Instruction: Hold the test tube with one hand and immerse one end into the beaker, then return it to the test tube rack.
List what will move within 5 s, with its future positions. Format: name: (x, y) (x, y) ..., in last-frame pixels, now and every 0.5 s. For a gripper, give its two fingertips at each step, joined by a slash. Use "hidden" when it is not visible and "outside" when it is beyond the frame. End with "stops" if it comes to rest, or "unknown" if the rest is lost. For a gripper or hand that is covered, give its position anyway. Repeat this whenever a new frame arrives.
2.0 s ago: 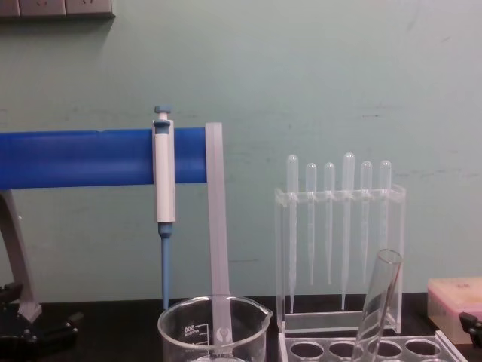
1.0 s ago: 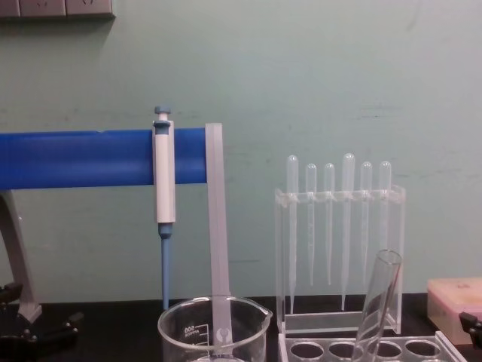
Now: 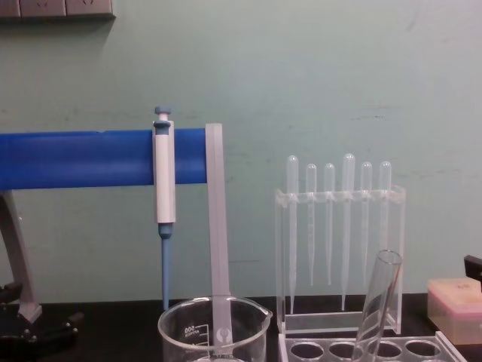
glass test tube: (369, 338) (369, 338) (369, 338) (369, 338) (369, 338) (369, 338) (369, 338) (370, 333) (367, 303) (363, 252) (329, 231)
robot's right gripper: (472, 266)/outside (475, 348)/outside (409, 338)/(425, 271) (362, 321)/(382, 263) (352, 322)/(374, 270) (344, 327)/(367, 275) (347, 316)/(363, 280) (356, 303)/(361, 291) (350, 267)/(356, 256) (348, 206)/(354, 198) (317, 150)/(323, 143)

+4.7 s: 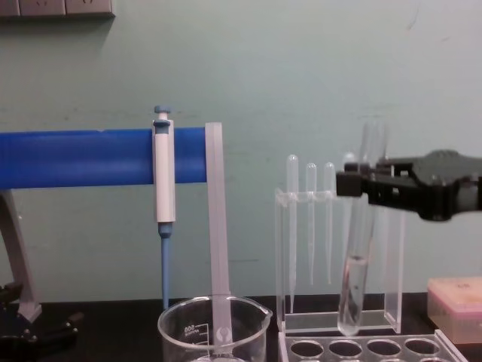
glass test tube: (361, 228) (308, 233) (254, 238) (222, 258) (221, 300) (221, 309) stops
robot's right gripper: (343, 184)/(349, 176) (287, 134)/(293, 128) (204, 142)/(212, 137) (202, 222)/(209, 213) (196, 267)/(204, 257) (200, 277)/(207, 266) stops

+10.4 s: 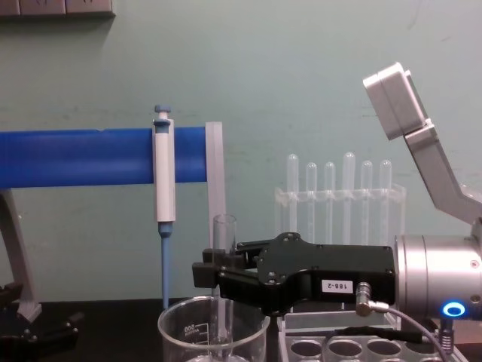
glass test tube: (222, 311) (222, 311) (222, 311) (219, 299) (216, 279) (219, 251) (233, 211) (268, 191) (313, 215) (358, 239) (372, 258)
robot's right gripper: (200, 274)/(207, 263) (200, 274)/(207, 263) (200, 274)/(207, 263) (198, 270)/(205, 260) (193, 240)/(200, 230) (197, 209)/(204, 199) (210, 164)/(217, 156) (247, 130)/(254, 123) (320, 158)/(326, 149) (343, 196)/(348, 186) (352, 216)/(357, 206)

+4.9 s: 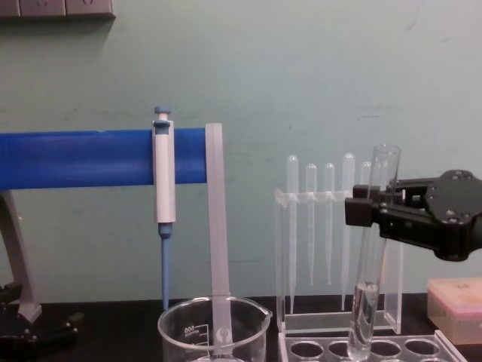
glass test tube: (372, 254) (372, 271) (371, 293) (367, 313) (367, 328) (366, 334) (366, 339) stops
robot's right gripper: (352, 212)/(358, 202) (354, 229)/(360, 219) (352, 250)/(357, 240) (347, 276)/(353, 265) (349, 296)/(354, 284) (348, 301)/(354, 288) (340, 312)/(356, 275) (341, 281)/(368, 228) (398, 180)/(444, 135) (463, 251)/outside (439, 293)/outside

